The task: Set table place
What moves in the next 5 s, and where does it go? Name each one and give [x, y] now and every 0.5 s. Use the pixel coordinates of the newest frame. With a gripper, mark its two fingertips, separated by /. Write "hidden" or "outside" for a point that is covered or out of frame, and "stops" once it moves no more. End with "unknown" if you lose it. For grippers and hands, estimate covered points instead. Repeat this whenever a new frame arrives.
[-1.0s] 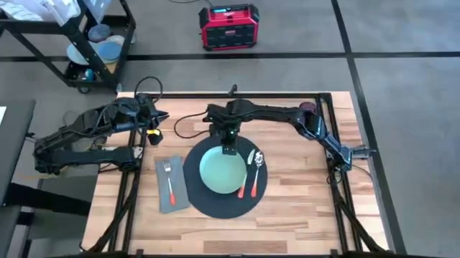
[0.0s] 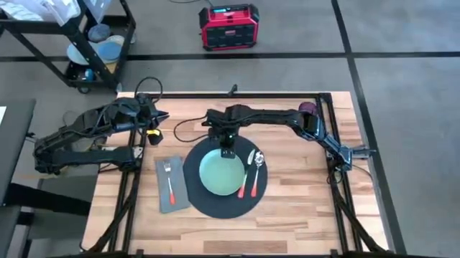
purple cup: [305, 114] [305, 114] [305, 114] [305, 114] [305, 114] [305, 114] [305, 114] [302, 113] [286, 122] [272, 131] [270, 135]
right gripper: [228, 158]/[228, 152] [236, 149]/[235, 143] [247, 141]/[245, 134] [269, 135]/[268, 127] [291, 129]/[291, 120] [304, 119]/[308, 111] [296, 117]/[309, 108] [294, 120]/[307, 111] [280, 132]/[290, 121] [271, 143]/[276, 129] [279, 148]/[276, 133]

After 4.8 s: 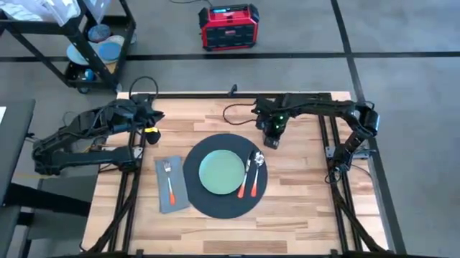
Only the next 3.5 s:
left gripper: [165, 116]/[164, 113] [161, 114]/[160, 111] [159, 117]/[158, 114] [165, 133]/[164, 131] [173, 132]/[172, 129] [180, 137]/[179, 135] stops
right gripper: [270, 147]/[273, 130] [291, 149]/[280, 136] [303, 151]/[284, 143] [283, 157]/[282, 153] [283, 155]/[283, 151] stops

